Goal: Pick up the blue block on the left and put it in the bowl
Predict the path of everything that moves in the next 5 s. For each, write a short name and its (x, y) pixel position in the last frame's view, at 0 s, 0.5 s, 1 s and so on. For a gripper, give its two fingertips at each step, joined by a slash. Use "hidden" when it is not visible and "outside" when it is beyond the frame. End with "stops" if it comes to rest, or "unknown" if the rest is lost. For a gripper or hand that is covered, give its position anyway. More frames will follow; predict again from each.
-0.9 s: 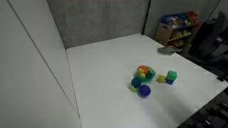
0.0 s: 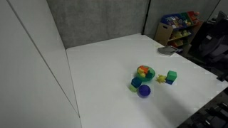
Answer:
dark blue block: (136, 82) (136, 82) (136, 82) (136, 82) (136, 82) (136, 82) (136, 82) (136, 82) (137, 78) (141, 70) (146, 66)
gripper: (217, 39)/(205, 44) (193, 43)/(182, 47) (173, 52)/(163, 56) (160, 65)/(150, 69) (149, 74)/(138, 78) (146, 76)/(136, 81) (144, 77)/(135, 82) (142, 79)/(133, 84) (140, 77)/(134, 80) (145, 68)/(139, 71) (151, 64)/(145, 66)

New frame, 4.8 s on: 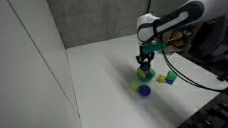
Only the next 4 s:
dark blue block: (145, 66) (148, 66) (148, 70) (147, 74) stops
gripper: (149, 65)/(143, 67) (152, 64)/(146, 66) (152, 66)/(145, 68) (152, 59)/(142, 62) (157, 49)/(146, 53) (165, 40)/(155, 45) (176, 40)/(165, 45) (186, 37)/(175, 41) (200, 26)/(188, 28)

